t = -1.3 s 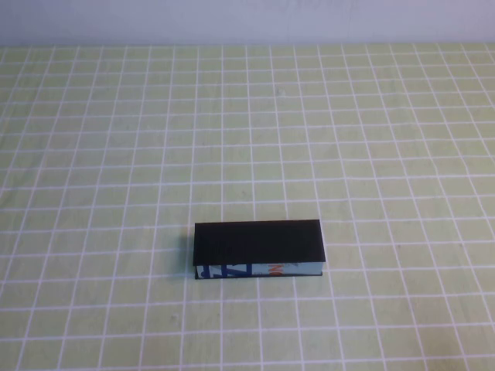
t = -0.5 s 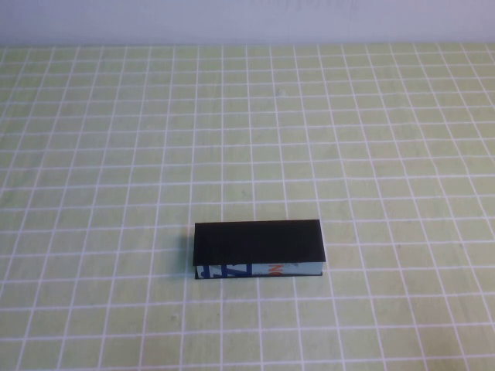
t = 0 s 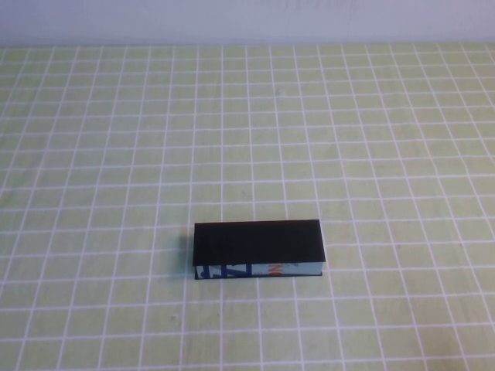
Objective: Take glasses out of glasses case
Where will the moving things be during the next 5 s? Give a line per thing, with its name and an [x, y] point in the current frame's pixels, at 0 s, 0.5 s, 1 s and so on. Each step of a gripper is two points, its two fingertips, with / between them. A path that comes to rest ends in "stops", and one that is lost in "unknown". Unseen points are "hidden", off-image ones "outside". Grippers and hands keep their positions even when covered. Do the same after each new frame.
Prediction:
robot's left gripper: outside [46, 279]/[46, 279] [168, 199]/[168, 199] [213, 203]/[213, 203] [209, 217]/[209, 217] [205, 219]/[206, 219] stops
robot's right gripper: outside outside outside outside outside outside [434, 248]/[434, 248] [288, 299]/[288, 299] [255, 284]/[260, 257] [254, 264]/[258, 238] [256, 267]/[258, 242]

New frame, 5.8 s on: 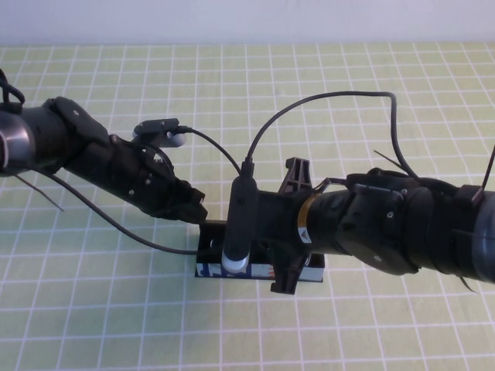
black glasses case with printed sides: [260, 250] [258, 251] [258, 251] [255, 254] [255, 254] [259, 236] stops
robot's left gripper: [203, 219]/[203, 219] [183, 186]/[183, 186] [203, 244]/[203, 244] [210, 252]/[210, 252] [209, 250]/[209, 250] [210, 249]/[210, 249] [209, 249]/[209, 249] [214, 243]/[214, 243] [214, 196]/[215, 196] stops
robot's right gripper: [257, 226]/[257, 225] [256, 225]/[256, 224] [256, 225]/[256, 224] [249, 224]/[252, 215] [256, 278]/[256, 278] [266, 212]/[266, 212] [269, 209]/[270, 209] [265, 196]/[265, 196] [270, 225]/[270, 225] [261, 253]/[266, 241] [255, 257]/[260, 235]

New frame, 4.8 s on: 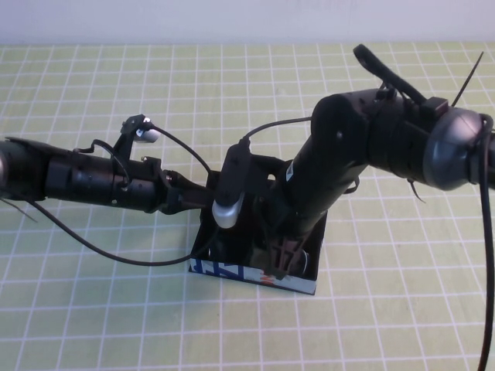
black-framed glasses: [259, 255] [259, 255] [260, 249] [263, 235] [287, 203] [392, 208] [379, 253] stops
robot's left gripper: [216, 199]/[216, 199] [216, 201]/[216, 201] [216, 202]/[216, 202] [216, 203]/[216, 203] [210, 181]/[210, 181] [167, 142]/[167, 142] [160, 152]/[160, 152] [151, 139]/[151, 139] [71, 194]/[71, 194] outside outside
robot's right gripper: [257, 259]/[262, 237] [258, 260]/[262, 238] [257, 264]/[262, 243] [257, 255]/[258, 250] [275, 205]/[278, 200] [382, 203]/[387, 202] [368, 247]/[379, 247] [384, 230]/[403, 229] outside outside outside

